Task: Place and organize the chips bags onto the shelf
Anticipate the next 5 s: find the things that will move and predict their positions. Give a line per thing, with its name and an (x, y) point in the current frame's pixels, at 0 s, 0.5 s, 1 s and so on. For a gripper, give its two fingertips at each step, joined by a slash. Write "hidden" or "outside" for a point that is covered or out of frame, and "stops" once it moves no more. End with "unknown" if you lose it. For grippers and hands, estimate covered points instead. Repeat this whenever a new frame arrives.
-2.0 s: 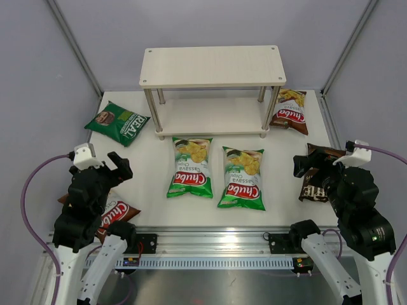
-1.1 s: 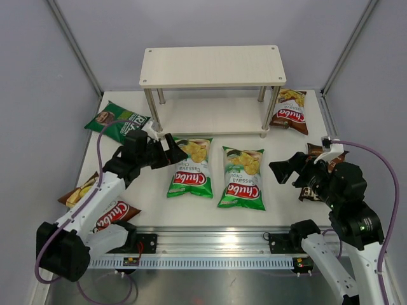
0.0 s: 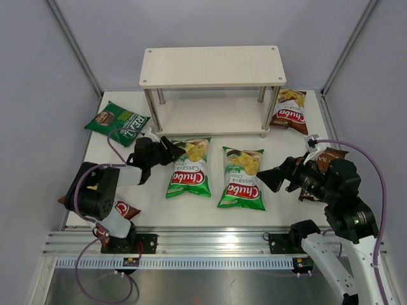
green Chuba cassava chips bag: (189, 167) (185, 165) (174, 150) (169, 117) (170, 116) (178, 117) (180, 118) (193, 106) (253, 61) (261, 55) (261, 59)
robot's left gripper: (179, 154)/(185, 150) (175, 149)/(177, 148) (157, 135)/(158, 134) (145, 102)/(145, 100) (147, 106)/(146, 105) (159, 109)/(158, 108) (160, 113)/(156, 106) (123, 119)/(129, 105) (123, 133)/(144, 126) (129, 153)/(153, 151) (131, 156)/(155, 155)
robot's right gripper: (258, 173)/(273, 168) (255, 171)/(270, 168) (236, 165)/(243, 166) (190, 177)/(196, 167) (188, 148)/(195, 138) (189, 140)/(200, 132) (195, 140)/(200, 134) (199, 131)/(204, 127) (259, 69)/(264, 72) (262, 65)/(264, 72) (270, 71)/(273, 85)

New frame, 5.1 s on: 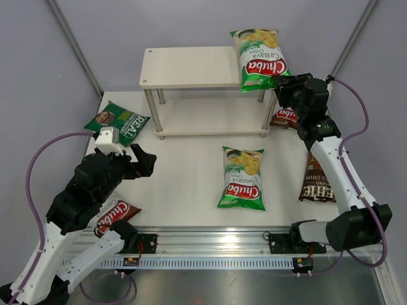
green Chuba cassava chips bag: (242, 179) (242, 179) (242, 179) (242, 179) (242, 179) (243, 177) (228, 172) (206, 166) (187, 135) (181, 123) (179, 122)
robot's left gripper: (132, 156)/(155, 155) (132, 157)/(155, 156) (133, 159)/(156, 158) (165, 160)/(184, 161) (211, 166)/(227, 166) (225, 170)/(237, 167) (225, 169)/(228, 168) (194, 161)/(196, 160) (161, 130)/(161, 128) (162, 117)/(162, 116) (158, 120)/(158, 119)
robot's right gripper: (274, 76)/(275, 86) (277, 77)/(277, 83) (271, 69)/(272, 90) (283, 89)/(291, 106) (267, 169)/(281, 169) (265, 186)/(278, 182) (264, 188)/(276, 183) (253, 182)/(263, 182) (240, 162)/(240, 166) (200, 151)/(204, 149) (195, 146)/(197, 141)

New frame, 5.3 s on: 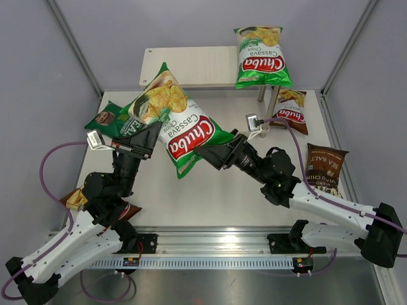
green Chuba cassava chips bag: (177, 121) (179, 118) (181, 116) (184, 80) (193, 62) (202, 58) (207, 58) (207, 59) (208, 58) (209, 55) (209, 54)
robot's left gripper: (160, 122)/(160, 121) (158, 125)/(159, 125) (138, 126)/(148, 122) (118, 158)/(140, 154) (116, 174)/(138, 176) (117, 175)/(139, 178) (117, 175)/(138, 178) (115, 176)/(136, 179) stops
robot's right gripper: (195, 147)/(197, 141) (195, 141)/(196, 139) (194, 138)/(196, 136) (185, 102)/(189, 103) (191, 71)/(196, 75) (199, 69)/(203, 75) (204, 66)/(211, 79) (205, 74)/(210, 85) (208, 79)/(210, 85) (207, 72)/(209, 79) (211, 71)/(216, 87)

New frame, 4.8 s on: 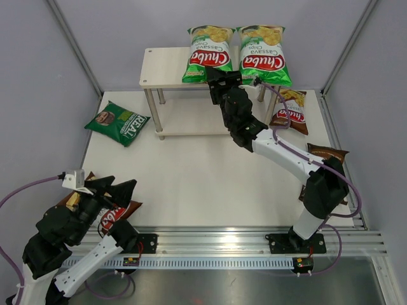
dark green REAL chips bag: (118, 123) (118, 123) (118, 123) (118, 123) (119, 123) (120, 121) (118, 126) (112, 128) (114, 131) (132, 138) (143, 140)
robot's left gripper: (114, 176)/(134, 179) (115, 173)/(139, 171) (120, 166)/(138, 151) (106, 147)/(112, 128) (101, 136)/(105, 120) (111, 129)/(112, 125) (108, 124)/(108, 124) (98, 123)/(98, 123) (103, 126)/(104, 126) (123, 135)/(123, 135) (132, 136)/(132, 136)
robot's right gripper: (208, 67)/(211, 81) (211, 85)/(217, 102) (234, 127)/(243, 135) (240, 170)/(250, 166) (253, 176)/(264, 168) (250, 174)/(263, 167) (246, 171)/(260, 165) (241, 167)/(256, 163) (192, 162)/(202, 165) (169, 159)/(174, 168) (162, 149)/(164, 157)

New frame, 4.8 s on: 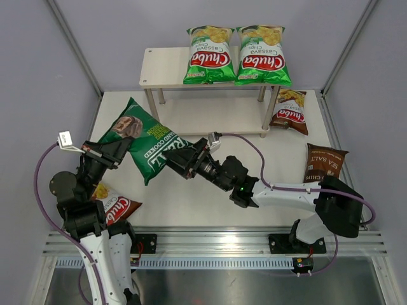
dark green REAL chips bag: (142, 140) (148, 138) (153, 134) (149, 123) (128, 88) (132, 72) (143, 61) (149, 61) (154, 61) (153, 62) (157, 58)
robot's left gripper: (130, 136)/(130, 136) (137, 139)/(137, 139) (131, 144)/(141, 141) (67, 172)/(86, 152) (31, 195)/(54, 173) (45, 185)/(71, 169) (51, 182)/(78, 167) (54, 181)/(82, 166) stops
robot's right gripper: (164, 152)/(167, 161) (163, 149)/(165, 155) (170, 151)/(170, 151) (162, 138)/(163, 138) (129, 96)/(131, 98) (132, 81)/(134, 83) (144, 73)/(146, 75) (150, 73)/(152, 76) (151, 67)/(158, 77) (154, 78)/(157, 83) (158, 70)/(159, 74)

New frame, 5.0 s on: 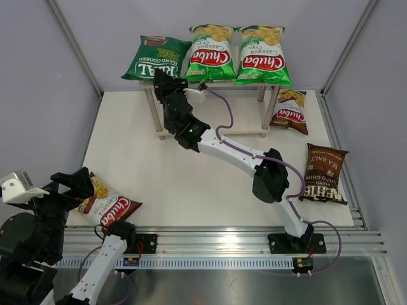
brown Chuba cassava chips bag: (101, 205) (101, 205) (101, 205) (101, 205) (101, 205) (101, 205) (101, 204) (105, 197) (116, 180) (122, 173) (127, 173)
robot's left gripper: (57, 180)/(84, 167) (57, 181)/(85, 168) (61, 180)/(88, 168) (76, 176)/(102, 163) (90, 196)/(111, 177) (98, 202)/(109, 178) (83, 219)/(84, 195) (92, 211)/(92, 190) (109, 186)/(109, 177) (113, 171)/(113, 171) (120, 170)/(120, 169)
robot's right gripper: (158, 69)/(159, 73) (161, 69)/(163, 74) (159, 64)/(164, 81) (173, 96)/(181, 112) (200, 142)/(216, 147) (213, 152)/(230, 152) (210, 163)/(226, 162) (210, 165)/(226, 163) (214, 164)/(231, 162) (213, 162)/(231, 161) (193, 164)/(206, 170)

